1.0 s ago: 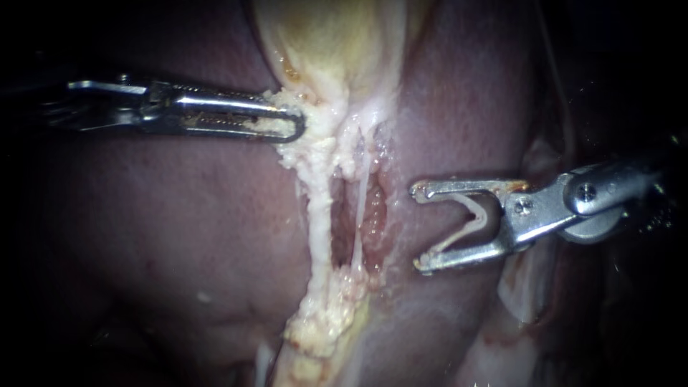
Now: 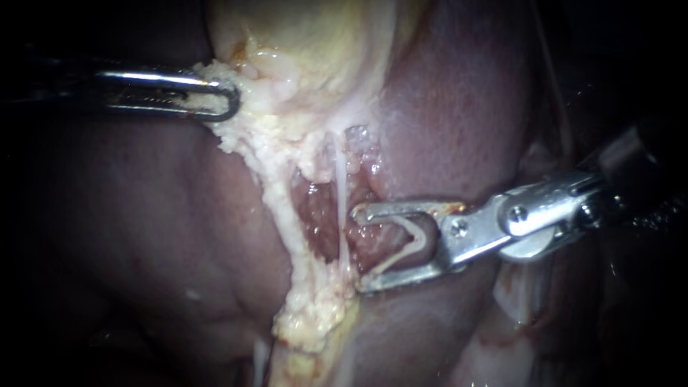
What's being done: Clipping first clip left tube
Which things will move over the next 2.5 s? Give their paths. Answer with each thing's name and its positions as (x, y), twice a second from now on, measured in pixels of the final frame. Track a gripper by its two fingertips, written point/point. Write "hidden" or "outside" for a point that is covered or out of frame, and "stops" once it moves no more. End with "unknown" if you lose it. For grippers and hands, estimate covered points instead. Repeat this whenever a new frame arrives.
white surgical clip: (394, 244) (332, 258) (307, 287) (302, 293) (296, 299) (292, 302)
right gripper: (353, 213)/(358, 286) (303, 229)/(295, 298) (258, 259)/(269, 327) (254, 274)/(262, 322) (251, 289)/(256, 317) (248, 298)/(252, 314)

